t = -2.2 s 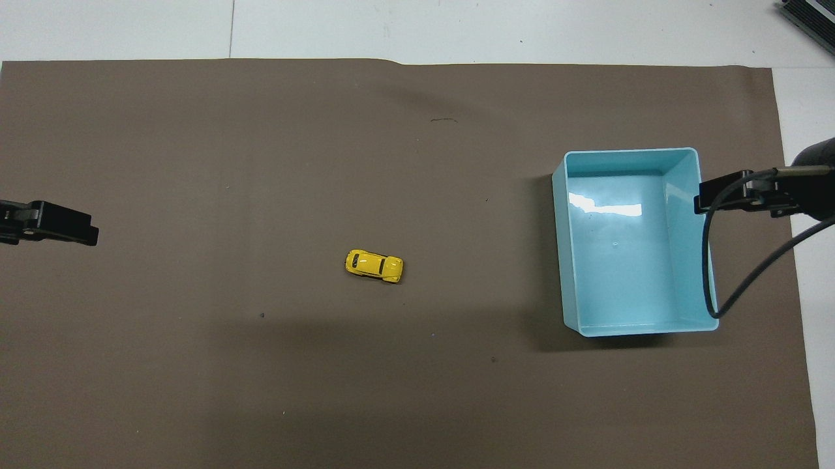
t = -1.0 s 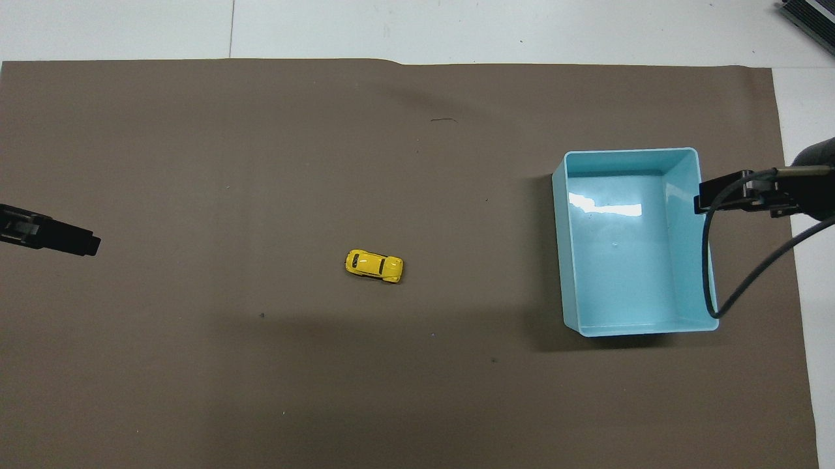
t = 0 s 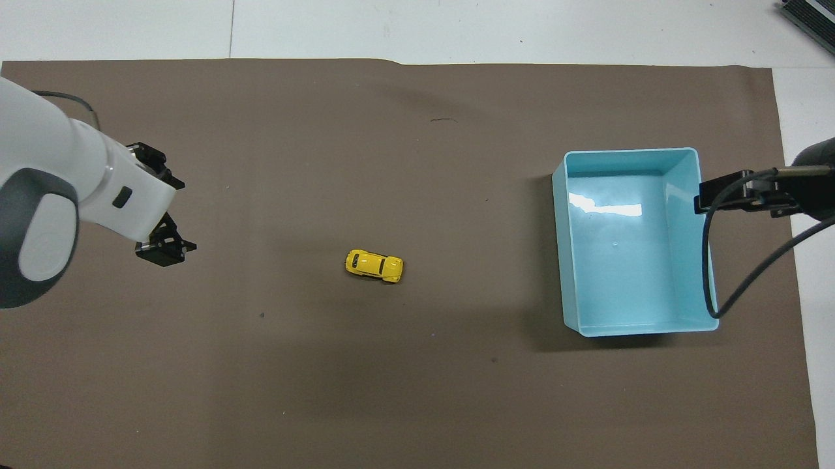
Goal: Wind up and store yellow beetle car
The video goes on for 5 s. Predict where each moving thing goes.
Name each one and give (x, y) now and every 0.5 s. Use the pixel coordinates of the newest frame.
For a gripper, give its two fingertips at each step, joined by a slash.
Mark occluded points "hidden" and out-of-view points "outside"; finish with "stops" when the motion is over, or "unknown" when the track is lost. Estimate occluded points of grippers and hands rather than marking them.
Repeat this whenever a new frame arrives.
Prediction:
yellow beetle toy car: (374, 266) (374, 266) (374, 266) (374, 266) (374, 266) (373, 262) (372, 261) (351, 258) (328, 255) (310, 253) (293, 251)
robot's left gripper: (188, 245)/(177, 188) (291, 239)/(288, 189) (348, 264)/(346, 216) (370, 278)/(369, 233) (372, 277)/(371, 238) (374, 270)/(373, 248) (367, 269)/(366, 248) (344, 266)/(342, 245) (325, 265)/(324, 243) (307, 263)/(307, 241) (286, 260)/(287, 238)

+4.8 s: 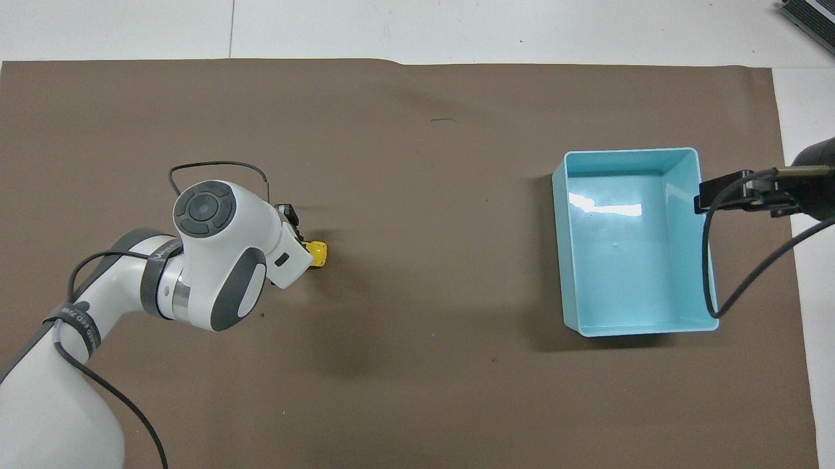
yellow beetle toy car: (299, 251) (283, 250) (290, 253) (397, 263) (500, 273) (532, 275) stops
robot's left gripper: (295, 261)/(295, 239) (277, 259)/(277, 237) (267, 269)/(269, 233) (235, 253)/(220, 205) (183, 225)/(135, 201) (137, 204)/(73, 204) (104, 221)/(33, 226) (77, 234)/outside stops
robot's right gripper: (774, 207)/(701, 205) (774, 207)/(701, 205) (774, 207)/(701, 205) (774, 207)/(701, 205) (766, 194)/(694, 193) (746, 190)/(677, 206) (710, 193)/(665, 246) (645, 203)/(626, 267) (607, 210)/(601, 270) (569, 228)/(567, 283) (561, 239)/(562, 292)

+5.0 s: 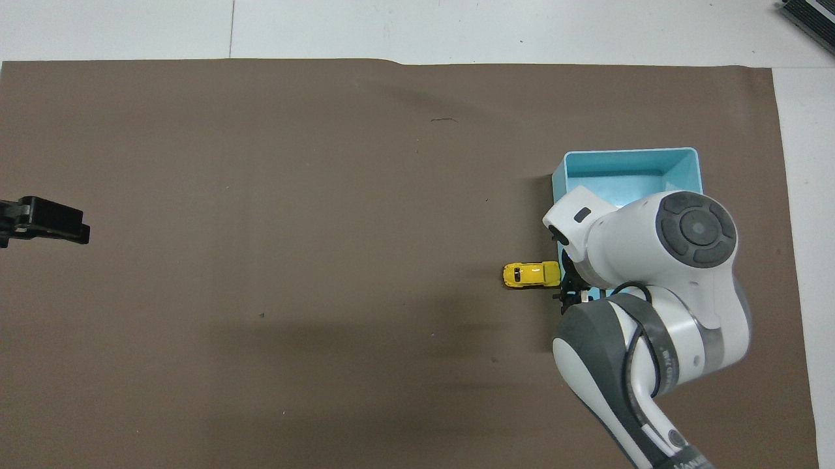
yellow beetle toy car: (532, 275) (532, 275) (532, 275) (532, 275) (532, 274) (528, 269) (508, 233) (539, 224) (611, 234) (637, 251) (639, 253)
robot's right gripper: (560, 240)/(562, 292) (543, 241)/(545, 291) (529, 244)/(531, 291) (528, 250)/(530, 291) (530, 260)/(533, 283) (522, 255)/(524, 276) (506, 221)/(507, 244) (539, 210)/(540, 235) (607, 220)/(612, 244) (633, 239)/(639, 263) (642, 241)/(646, 264)

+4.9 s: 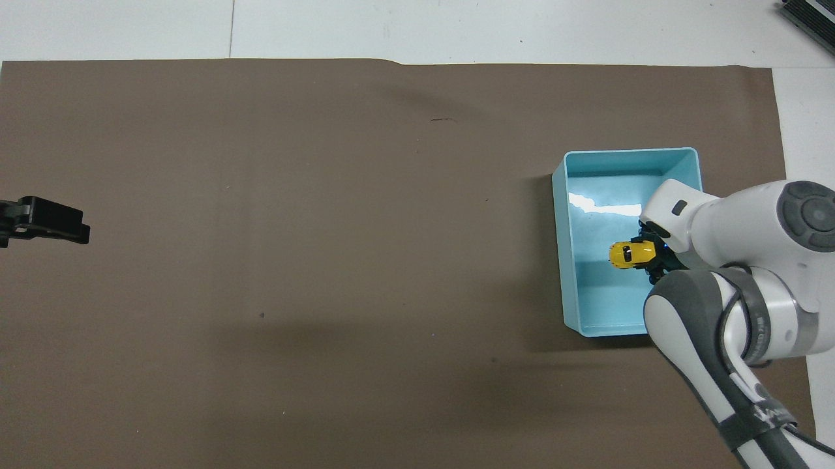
yellow beetle toy car: (641, 253) (633, 254) (624, 252) (617, 250) stops
robot's right gripper: (639, 240)/(643, 263) (629, 242)/(633, 264) (618, 239)/(622, 259) (613, 230)/(620, 268) (634, 208)/(640, 259) (667, 195)/(665, 252) (692, 192)/(676, 251) (715, 192)/(672, 240) (748, 199)/(687, 229) (769, 206)/(698, 216) (797, 210)/(724, 214)

